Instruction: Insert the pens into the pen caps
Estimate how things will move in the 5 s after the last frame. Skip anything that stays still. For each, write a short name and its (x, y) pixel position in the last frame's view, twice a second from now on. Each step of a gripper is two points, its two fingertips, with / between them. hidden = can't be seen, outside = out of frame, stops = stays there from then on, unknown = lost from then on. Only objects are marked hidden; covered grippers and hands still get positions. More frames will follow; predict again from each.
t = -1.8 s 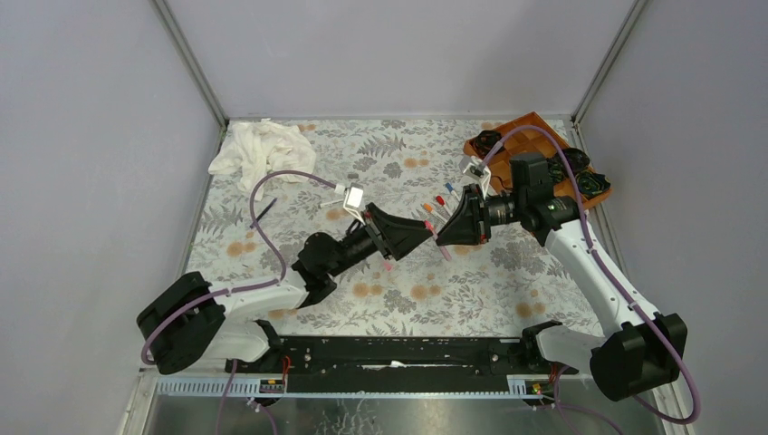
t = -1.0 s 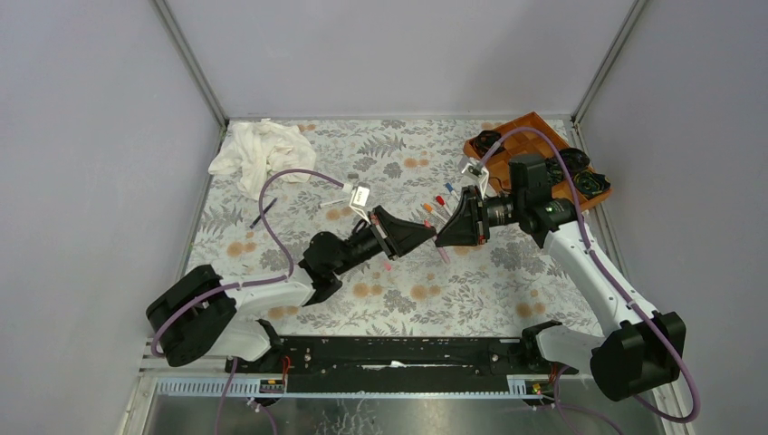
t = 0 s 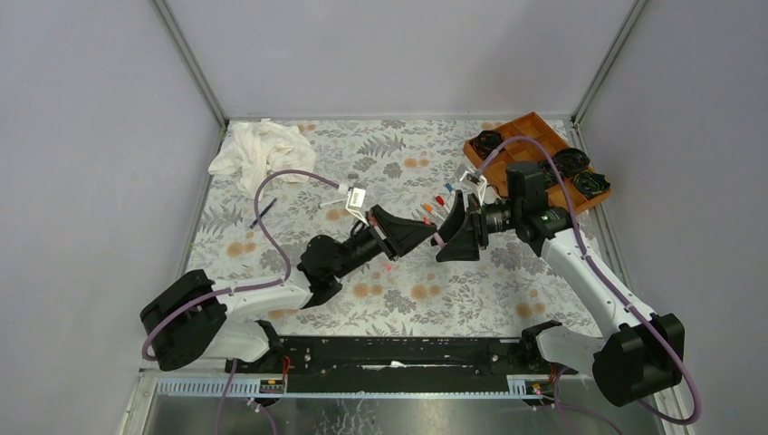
pink pen: (434, 234) (440, 227) (442, 227) (443, 236) (446, 241) (459, 232) (461, 231) (461, 231) (460, 231) (454, 242) (443, 250)
pink pen cap: (388, 266) (388, 266) (388, 266) (388, 266) (388, 266) (388, 266) (388, 266) (388, 266) (386, 268) (374, 266) (385, 246)
robot's left gripper: (436, 225)/(436, 225) (442, 220)/(442, 220) (441, 217)/(441, 217) (405, 216)/(414, 226) (357, 231)/(374, 228) (374, 257)/(385, 252) (381, 265)/(392, 260) (381, 267)/(385, 265) (382, 266)/(383, 265) (384, 255)/(384, 255) (394, 226)/(394, 226)
robot's right gripper: (435, 257)/(431, 242) (429, 258)/(426, 251) (427, 255)/(426, 254) (430, 262)/(430, 260) (434, 262)/(434, 260) (449, 248)/(449, 246) (450, 247)/(451, 246) (450, 247)/(451, 246) (449, 248)/(450, 247) (444, 260)/(444, 258) (424, 276)/(424, 276)

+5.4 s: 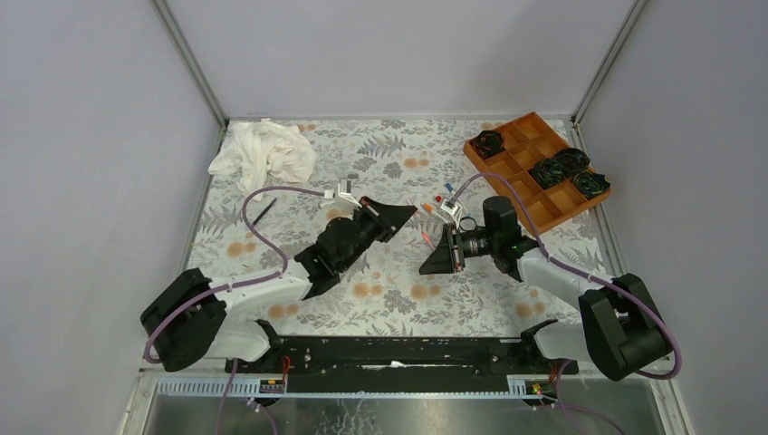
pink pen: (433, 249) (433, 240) (434, 233) (435, 234) (436, 235) (438, 236) (439, 236) (441, 237) stops
pink pen cap: (418, 216) (424, 217) (426, 219) (427, 220) (429, 222) (431, 223) (433, 224) stops
robot's left gripper: (415, 207)/(415, 207) (419, 208)/(419, 208) (422, 210)/(422, 210) (423, 211)/(423, 211) (428, 215)/(428, 215) (428, 216)/(428, 216) (432, 214)/(432, 214) (434, 219)/(434, 219) (438, 222)/(438, 222) (440, 231)/(444, 231) (421, 228)/(435, 231)
robot's right gripper: (419, 271)/(419, 270) (419, 263)/(419, 262) (420, 257)/(420, 256) (420, 257)/(420, 257) (420, 259)/(420, 259) (423, 258)/(423, 258) stops

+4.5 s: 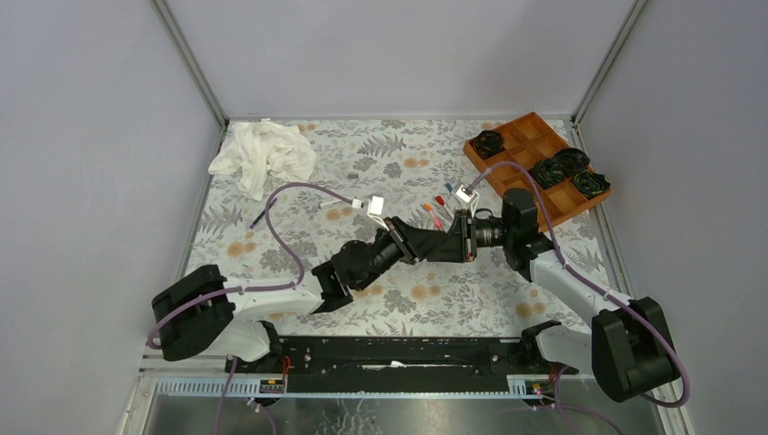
robot's left gripper: (441, 232)/(445, 232) (420, 227)/(434, 230) (427, 216)/(444, 220) (440, 204)/(450, 207) (450, 209)/(450, 209) (449, 211)/(449, 211) (449, 213)/(449, 213) (449, 217)/(449, 217) (452, 210)/(452, 210) (455, 221)/(461, 222) (440, 235)/(458, 244)

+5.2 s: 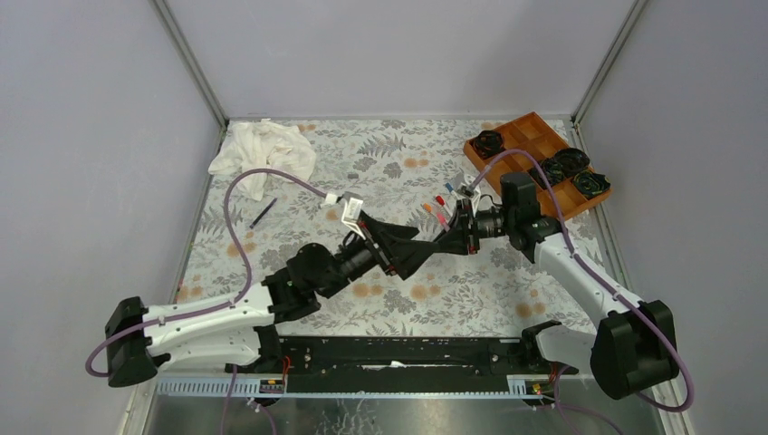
pink pen: (450, 230) (475, 209) hidden (474, 204) stops
pink pen cap: (442, 220) (468, 198) (476, 196) (470, 196) stops
robot's left gripper: (420, 232)/(438, 244) (395, 238)/(418, 248) (385, 242)/(409, 252) (380, 243)/(404, 252) (378, 243)/(402, 251) (363, 224)/(392, 230) (348, 183)/(378, 193) (341, 185)/(361, 197) (329, 193)/(342, 201) (329, 197)/(339, 203) (335, 203)/(335, 203)
robot's right gripper: (430, 248)/(430, 246) (467, 224)/(469, 223) (485, 224)/(486, 223) (478, 211)/(481, 210) (473, 211)/(481, 208) (476, 187)/(489, 179) (458, 229)/(468, 211) stops

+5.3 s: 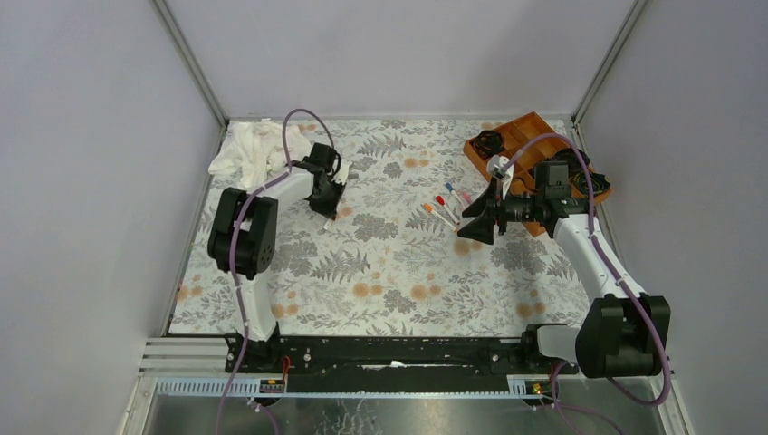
white pen: (331, 215) (353, 216) (389, 215) (425, 214) (427, 213) (428, 213) (429, 217) (429, 223) (428, 227) stops
robot's left gripper: (333, 215)/(333, 215) (357, 217)/(357, 217) (406, 223)/(406, 223) (429, 219)/(429, 219) (434, 218)/(434, 218) (433, 219)/(433, 219) (422, 218)/(428, 222) (409, 208)/(423, 216) (433, 214)/(436, 217) (432, 220)/(432, 220) (431, 225)/(431, 225)
robot's right gripper: (458, 232)/(462, 214) (437, 246)/(436, 233) (421, 256)/(419, 248) (416, 253)/(414, 247) (415, 250)/(415, 248) (415, 250)/(415, 249) (415, 252)/(415, 251) (420, 262)/(419, 260) (421, 265)/(420, 263) (422, 266)/(418, 260) (419, 258)/(416, 252)

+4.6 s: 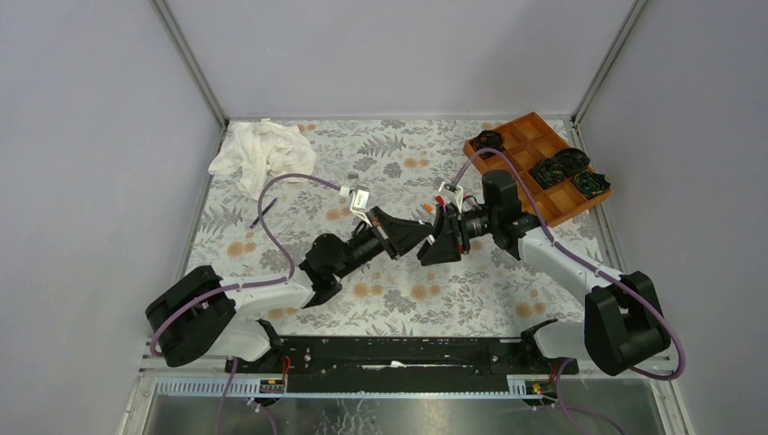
white pen: (426, 231) (426, 229) (426, 228) (423, 227) (442, 222) (453, 218) (458, 214) stops
gray pen cap: (353, 175) (353, 175) (353, 175) (353, 175) hidden (353, 175) hidden hidden hidden (353, 214) (355, 218)
robot's left gripper: (433, 225)/(433, 225) (431, 223)/(431, 223) (433, 224)/(433, 224) (423, 222)/(428, 226) (360, 195)/(383, 197) (348, 150)/(373, 163) (358, 153)/(367, 171) (349, 167)/(354, 179) (350, 175)/(351, 178) (349, 201)/(349, 201) (352, 217)/(354, 217)
robot's right gripper: (420, 262)/(417, 256) (418, 258)/(416, 252) (416, 258)/(415, 256) (416, 260)/(415, 259) (430, 247)/(430, 246) (440, 240)/(439, 238) (446, 235)/(446, 233) stops

